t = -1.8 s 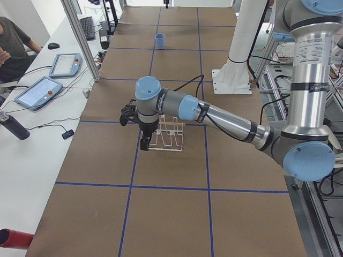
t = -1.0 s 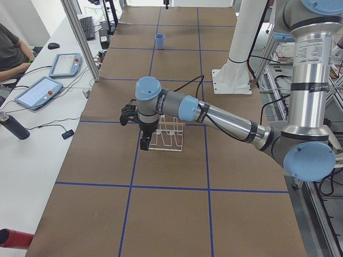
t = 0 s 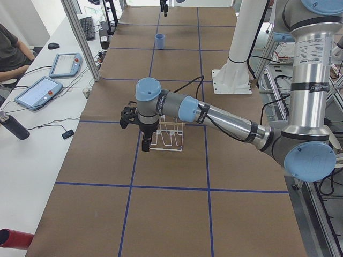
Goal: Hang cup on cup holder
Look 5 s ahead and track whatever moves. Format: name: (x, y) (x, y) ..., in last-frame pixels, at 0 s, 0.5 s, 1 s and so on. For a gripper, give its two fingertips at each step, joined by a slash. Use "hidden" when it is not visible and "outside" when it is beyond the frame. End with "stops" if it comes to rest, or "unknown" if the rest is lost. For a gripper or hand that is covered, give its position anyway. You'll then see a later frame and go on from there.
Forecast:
light blue cup: (160, 41) (160, 41) (160, 41) (160, 41) (160, 41) (159, 40) (158, 35) (159, 35) (163, 39) (167, 37) (171, 33)
robot's left gripper: (147, 150)/(151, 134) (147, 150)/(150, 133) (144, 152)/(148, 135) (142, 152)/(146, 135) (142, 152)/(146, 136) (143, 153)/(147, 136) (144, 150)/(147, 134) (140, 125)/(144, 109) (142, 94)/(144, 79) (154, 69)/(154, 54) (159, 56)/(156, 40)
robot's right gripper: (164, 16)/(161, 12) (161, 26)/(159, 22) (159, 32)/(158, 28) (160, 36)/(159, 32) (160, 39)/(159, 35) (160, 38)/(160, 38) (155, 31)/(155, 31) (157, 31)/(157, 31) (162, 38)/(162, 38) (168, 42)/(168, 42) (171, 37)/(172, 38)

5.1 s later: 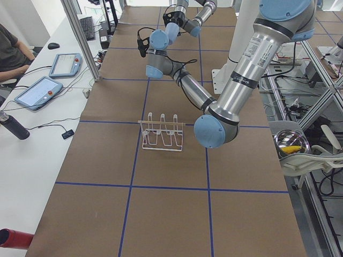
light blue cup: (171, 33) (173, 29) (175, 26) (176, 24) (179, 24) (181, 24) (181, 24) (175, 33) (169, 42) hidden hidden
robot's left gripper: (160, 55)/(156, 39) (165, 44)/(159, 29) (170, 40)/(164, 25) (174, 38)/(167, 24) (179, 37)/(172, 23) (181, 36)/(174, 23) (180, 34)/(175, 23) (180, 35)/(175, 24) (172, 44)/(168, 32) (155, 68)/(153, 55) (140, 84)/(140, 70)
robot's right gripper: (172, 37)/(172, 37) (174, 31)/(174, 32) (175, 28)/(175, 29) (178, 29)/(178, 30) (180, 31)/(180, 32) (181, 31)/(181, 32) (181, 31)/(181, 32) (177, 23)/(183, 36) (174, 23)/(177, 36) (165, 27)/(165, 36) (156, 26)/(155, 30)

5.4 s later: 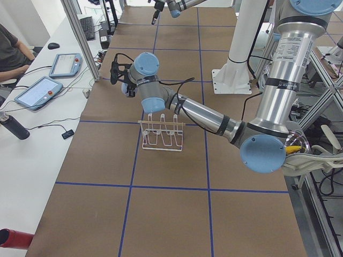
light blue cup: (127, 87) (136, 92) (146, 98) (150, 103) (151, 107) (149, 111) (149, 115) (151, 117) (152, 119) hidden hidden
robot's left gripper: (128, 92)/(129, 78) (125, 103)/(126, 91) (143, 105)/(143, 94) (148, 104)/(148, 94) (148, 109)/(149, 100) (145, 114)/(146, 105) (146, 117)/(148, 108) (147, 118)/(149, 108) (147, 109)/(150, 98) (139, 126)/(145, 113) (131, 157)/(141, 141)
robot's right gripper: (152, 24)/(151, 25) (150, 22)/(148, 19) (151, 21)/(149, 17) (151, 20)/(149, 16) (151, 20)/(149, 16) (151, 20)/(149, 16) (150, 20)/(148, 16) (150, 20)/(148, 16) (148, 16)/(147, 13) (149, 6)/(147, 1) (161, 2)/outside

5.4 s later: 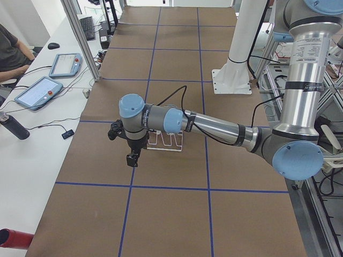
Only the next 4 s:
robot's left gripper: (135, 165)/(144, 149) (141, 160)/(147, 142) stops

